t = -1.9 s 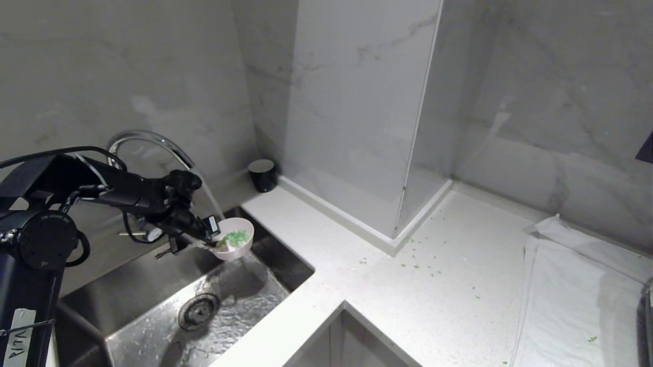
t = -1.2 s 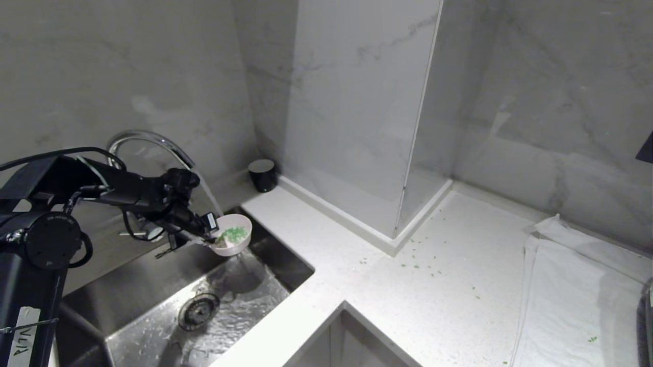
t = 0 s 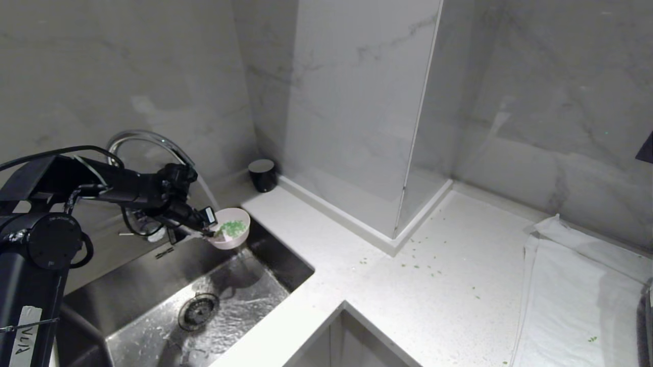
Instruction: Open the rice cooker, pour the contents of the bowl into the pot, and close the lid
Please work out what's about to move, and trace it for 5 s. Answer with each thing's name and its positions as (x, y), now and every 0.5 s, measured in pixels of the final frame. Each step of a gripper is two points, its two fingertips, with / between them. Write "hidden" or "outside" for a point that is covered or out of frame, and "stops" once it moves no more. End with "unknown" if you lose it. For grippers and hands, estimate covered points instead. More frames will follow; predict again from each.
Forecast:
pink bowl with chopped greens: (229, 228) (227, 229) (225, 230) (225, 230) (225, 231) (225, 231) (224, 231) (223, 232) (236, 235) (253, 238) (269, 241)
robot's left gripper: (209, 237)/(210, 237) (207, 238)/(208, 238) (205, 238)/(206, 238) (205, 239)/(206, 239) (204, 241)/(205, 240) (205, 240)/(206, 239) (204, 240)/(205, 239) (203, 240)/(204, 239) (210, 249)/(211, 248) (222, 250)/(223, 249) (250, 247)/(251, 246)

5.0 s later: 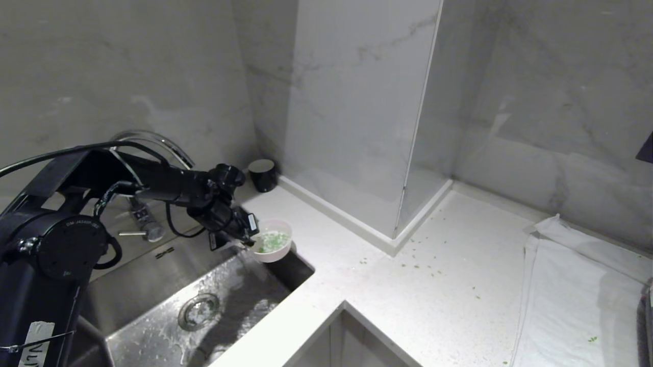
pink bowl with chopped greens: (269, 241) (297, 246) (323, 255) (341, 270) (352, 278) (356, 279) stops
robot's left gripper: (250, 247)/(251, 246) (280, 248)/(281, 247) (303, 257)/(304, 257) (318, 273)/(320, 273) (330, 279)/(332, 279) (336, 280)/(337, 279) (327, 282)/(347, 278) (318, 276)/(352, 266) (295, 262)/(335, 249) (243, 253)/(285, 235) (183, 253)/(223, 229)

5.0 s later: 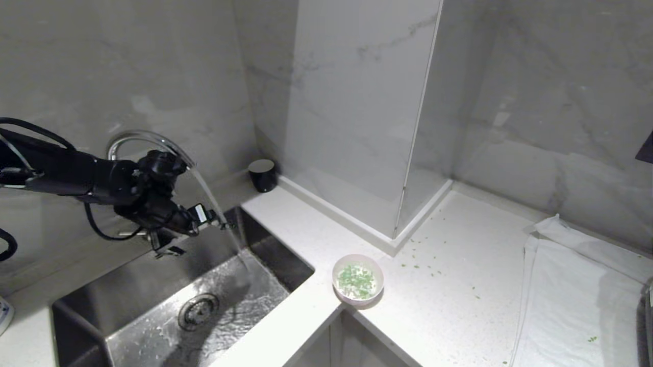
robot's left gripper: (183, 253)/(223, 229) (134, 257)/(175, 228) (119, 258)/(158, 228) (116, 248)/(144, 226) (132, 242)/(134, 241) (131, 237)/(132, 236) (131, 233)/(132, 232) (133, 235)/(134, 234) (166, 226)/(167, 226) (214, 232)/(216, 231) (245, 231)/(247, 230)

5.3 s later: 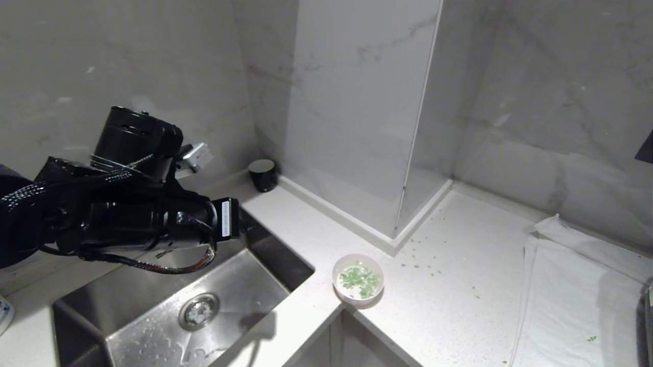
pink bowl with chopped greens: (358, 279) (358, 279) (358, 279) (345, 280) (330, 281) stops
chrome faucet handle: hidden hidden (140, 231) (117, 242) (90, 255) stops
robot's left gripper: (245, 227)/(246, 227) (206, 203)/(208, 203) (164, 204)/(166, 204) outside outside outside (15, 246)/(18, 246) (109, 179)/(112, 179) (119, 184)/(121, 184) stops

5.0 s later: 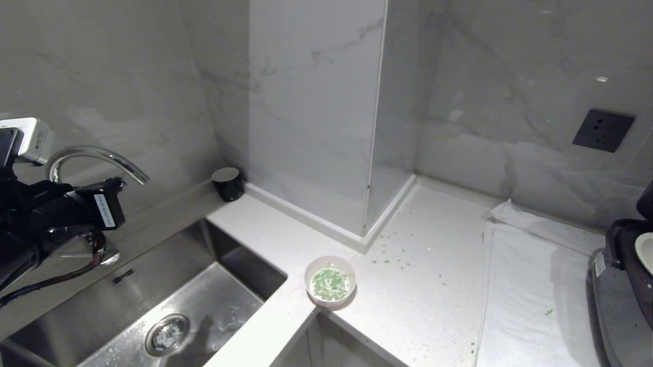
robot's left gripper: (117, 185)/(119, 185) (96, 177)/(98, 177) (38, 186)/(41, 185) outside (3, 202)/(6, 202) (44, 229)/(47, 230) (3, 227)/(7, 227) outside/(0, 227) outside outside (52, 243)/(55, 244)

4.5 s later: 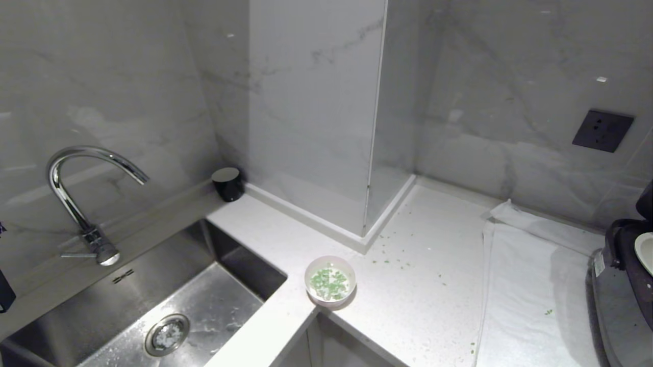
robot's left gripper: outside (52, 240)/(55, 240) (30, 302)/(33, 303) (11, 334)/(14, 335) outside outside outside outside stops

